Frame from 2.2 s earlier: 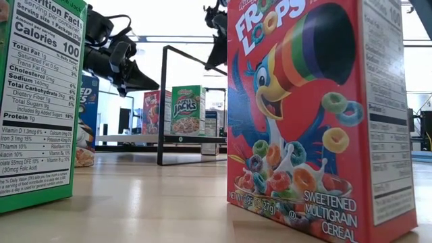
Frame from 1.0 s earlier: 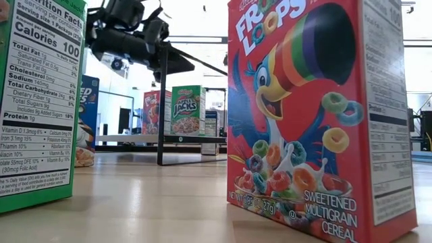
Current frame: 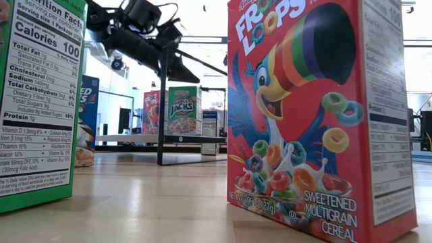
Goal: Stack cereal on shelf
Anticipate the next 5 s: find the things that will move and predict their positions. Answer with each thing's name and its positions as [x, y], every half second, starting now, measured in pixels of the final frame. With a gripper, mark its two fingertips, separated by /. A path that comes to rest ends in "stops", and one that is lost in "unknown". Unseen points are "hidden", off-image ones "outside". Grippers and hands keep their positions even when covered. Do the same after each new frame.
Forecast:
robot's left gripper: [199, 80]/[199, 80] [177, 91]/[177, 91] [175, 108]/[175, 108] [172, 103]/[172, 103] [176, 77]/[176, 77] [195, 66]/[195, 66] [210, 80]/[210, 80] [207, 90]/[207, 90] [203, 92]/[204, 92] [202, 86]/[202, 86] [201, 52]/[201, 52]
robot's right gripper: [246, 64]/[246, 64] [246, 64]/[246, 64] [246, 64]/[246, 64] [246, 65]/[246, 65] [246, 65]/[246, 65] [246, 65]/[246, 65] [244, 75]/[244, 75] [243, 77]/[243, 77] [243, 77]/[243, 77] [243, 77]/[243, 77] [242, 73]/[242, 73]

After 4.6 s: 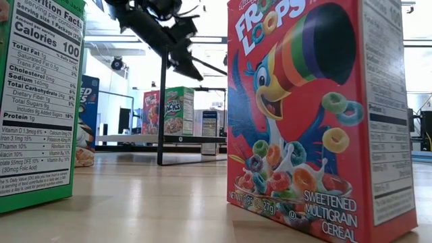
robot's left gripper: [202, 78]/[202, 78] [198, 50]/[198, 50] [194, 59]/[194, 59] [183, 45]/[183, 45] [162, 55]/[162, 54] [127, 67]/[126, 60] [97, 74]/[98, 64] [69, 75]/[75, 59] [58, 80]/[64, 68] [81, 76]/[87, 58] [75, 72]/[82, 49]
robot's right gripper: [243, 77]/[243, 77] [241, 71]/[241, 71] [239, 65]/[239, 65] [252, 65]/[252, 65] [265, 73]/[265, 73] [267, 66]/[267, 66] [267, 69]/[267, 69] stops

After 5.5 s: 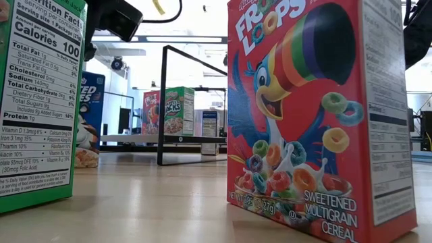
blue Frosted Flakes cereal box: [81, 119] [80, 119] [80, 119] [84, 106] [90, 90] [101, 79] [131, 92] [161, 104] [167, 106] [179, 100] [183, 106]
robot's left gripper: [73, 76]/[82, 45] [56, 100]/[51, 82] [50, 107]/[46, 97] [69, 101]/[73, 90] [66, 95]/[66, 90] [110, 62]/[108, 59] [158, 70]/[156, 69] [163, 93]/[158, 94] [169, 91]/[159, 93] [180, 77]/[172, 77] [184, 79]/[175, 78]

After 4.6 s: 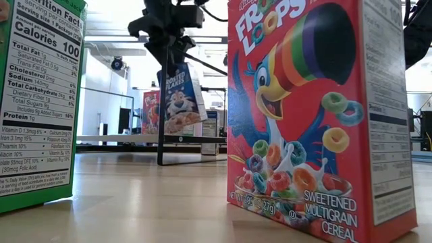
blue Frosted Flakes cereal box: [182, 99] [183, 106] [183, 106] [183, 106] [186, 107] [188, 107] [192, 107] [195, 108] [198, 108] [201, 108] [204, 108]
robot's left gripper: [181, 79]/[173, 78] [183, 79]/[175, 78] [176, 62]/[171, 59] [164, 76]/[164, 74] [177, 93]/[177, 93] [174, 98]/[174, 98] [170, 112]/[170, 112] [170, 113]/[171, 113] [180, 109]/[180, 109] [183, 108]/[183, 108] [195, 110]/[195, 109]

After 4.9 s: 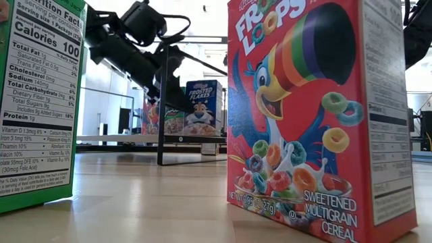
robot's left gripper: [194, 111]/[194, 111] [199, 105]/[199, 105] [195, 101]/[196, 101] [178, 77]/[179, 77] [156, 46]/[156, 45] [74, 44]/[70, 27] outside outside outside outside outside

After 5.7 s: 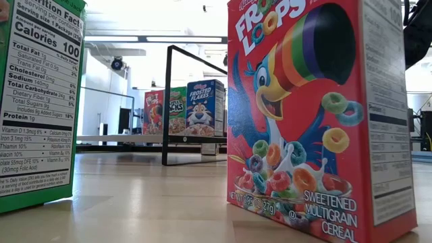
red Froot Loops cereal box: hidden hidden hidden hidden [103, 82] [131, 95] [136, 107] [141, 109] stops
robot's left gripper: outside outside outside outside [111, 51]/[101, 50] [137, 77]/[128, 77] [142, 84]/[130, 85] [137, 77]/[126, 78] [126, 66]/[130, 65] [139, 92]/[139, 92] [144, 106]/[144, 106]

